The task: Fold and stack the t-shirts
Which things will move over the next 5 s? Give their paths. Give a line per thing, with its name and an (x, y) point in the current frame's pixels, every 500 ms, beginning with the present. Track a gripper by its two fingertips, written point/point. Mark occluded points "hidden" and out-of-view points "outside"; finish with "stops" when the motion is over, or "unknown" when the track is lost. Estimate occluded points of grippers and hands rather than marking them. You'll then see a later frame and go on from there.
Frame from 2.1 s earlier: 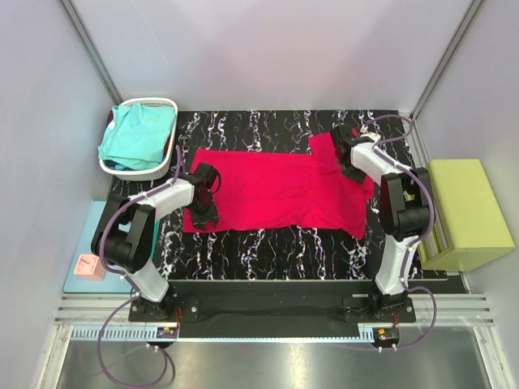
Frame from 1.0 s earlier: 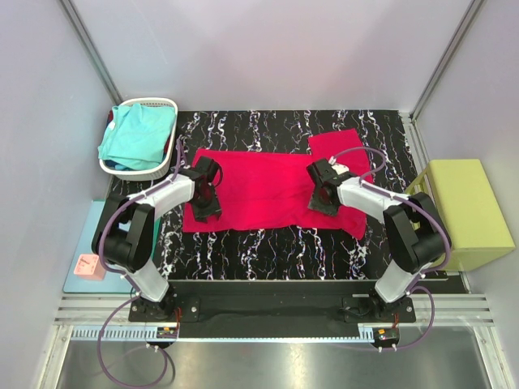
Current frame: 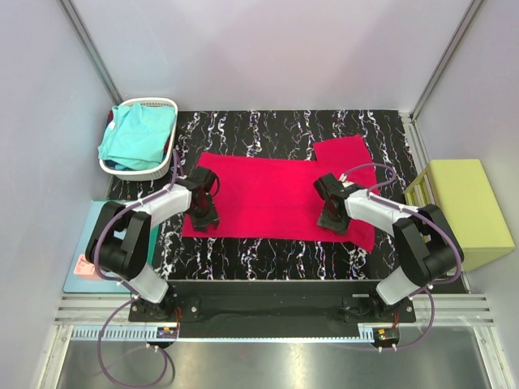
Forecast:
robot's left gripper: (206, 231)/(215, 228) (200, 174)/(217, 167) (199, 150)/(217, 144) (205, 133)/(222, 128) (206, 145)/(223, 141) (207, 148)/(224, 143) (206, 148)/(223, 143) (207, 158)/(224, 152) stops
robot's right gripper: (325, 229)/(337, 234) (330, 151)/(349, 162) (351, 136)/(366, 146) (346, 116)/(358, 126) (349, 131)/(359, 140) (351, 135)/(357, 140) (354, 139)/(355, 140) (342, 127)/(350, 136) (330, 131)/(339, 140) (335, 138)/(340, 142) (333, 136)/(343, 144)

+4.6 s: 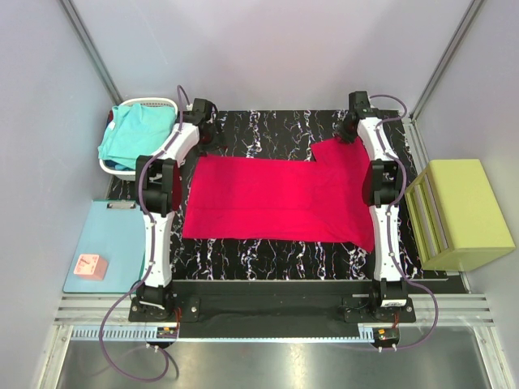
robot's left gripper: (207, 155)/(224, 149) (207, 155)/(224, 149) (206, 154)/(222, 148) (204, 154)/(216, 148) (205, 158)/(212, 155) (201, 159)/(210, 155) (200, 155)/(211, 150) (202, 156)/(206, 154) (203, 156)/(203, 156) stops
robot's right gripper: (336, 139)/(340, 142) (334, 136)/(343, 144) (337, 140)/(345, 146) (337, 141)/(345, 147) (337, 141)/(345, 147) (337, 141)/(345, 147) (338, 144)/(346, 149) (338, 144)/(346, 150) (339, 144)/(346, 150) (344, 147)/(348, 150) (347, 149)/(347, 149)

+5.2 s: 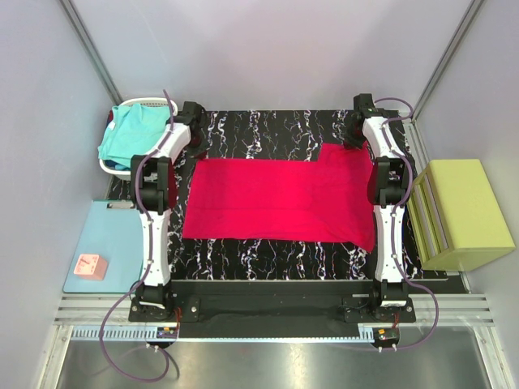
red t-shirt: (287, 197) (287, 197) (286, 197) (285, 199) (285, 199) (285, 199) (284, 198) (284, 200) (283, 206) (282, 213) (281, 214)
robot's left gripper: (202, 157)/(202, 157) (200, 144)/(200, 144) (201, 158)/(201, 158) (200, 159)/(200, 159) (194, 166)/(194, 166) (191, 167)/(191, 167) (192, 150)/(192, 150) (192, 156)/(192, 156) (192, 167)/(192, 167) (189, 189)/(189, 189) (189, 194)/(189, 194)
robot's right gripper: (347, 149)/(347, 149) (349, 149)/(349, 149) (345, 140)/(345, 140) (350, 155)/(350, 155) (357, 163)/(357, 163) (359, 169)/(359, 169) (366, 141)/(366, 141) (369, 151)/(369, 151) (373, 167)/(373, 167) (374, 187)/(374, 187) (376, 200)/(376, 200)

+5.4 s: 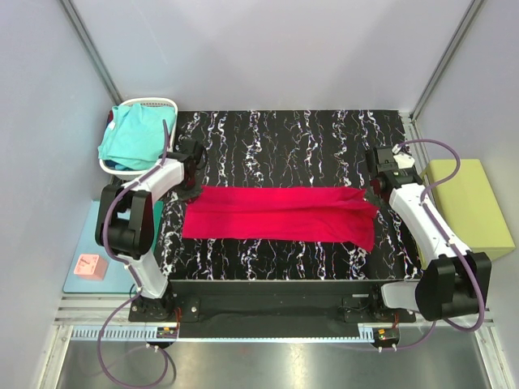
robot's left gripper: (190, 202)/(192, 202) (186, 203)/(194, 200) (196, 185)/(202, 183) (203, 193)/(209, 191) (205, 189)/(210, 187) (205, 183)/(211, 181) (215, 195)/(221, 193) (218, 197)/(223, 196) stops
robot's right gripper: (376, 204)/(376, 204) (368, 202)/(377, 207) (350, 175)/(361, 181) (343, 191)/(354, 196) (341, 198)/(351, 203) (342, 204)/(353, 209) (343, 217)/(354, 221) (351, 196)/(363, 201) (344, 200)/(354, 204) (342, 212)/(352, 216) (346, 215)/(348, 216)

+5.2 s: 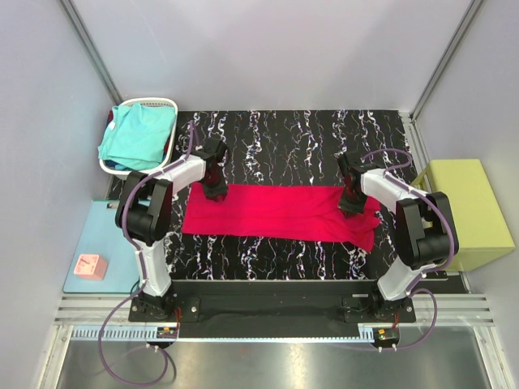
robot's left gripper: (219, 200)/(224, 199) (220, 201)/(225, 200) (225, 202)/(229, 201) (225, 202)/(230, 201) (226, 203)/(231, 202) (226, 204)/(231, 203) (227, 204)/(231, 203) (228, 205)/(232, 204) stops
robot's right gripper: (347, 217)/(347, 217) (349, 211)/(349, 211) (344, 220)/(344, 220) (338, 236)/(338, 237) (334, 198)/(347, 203) (343, 215)/(354, 219) (347, 222)/(347, 222) (349, 217)/(349, 217) (348, 225)/(348, 225) (339, 235)/(345, 237) (341, 207)/(349, 210)

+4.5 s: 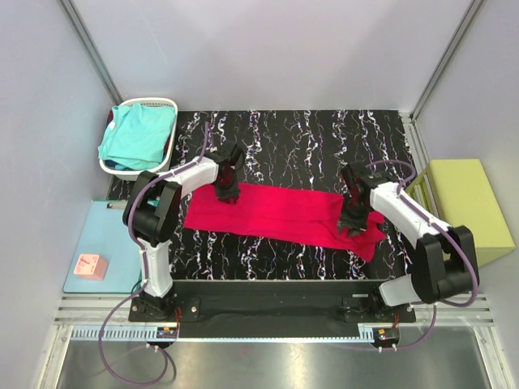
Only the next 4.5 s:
robot's right gripper: (339, 233)/(347, 236) (342, 208)/(349, 211) (340, 207)/(349, 211) (343, 225)/(349, 227) (340, 225)/(340, 225) (326, 237)/(337, 240) (342, 183)/(348, 186) (346, 217)/(348, 218) (341, 222)/(348, 226) (335, 212)/(343, 216)

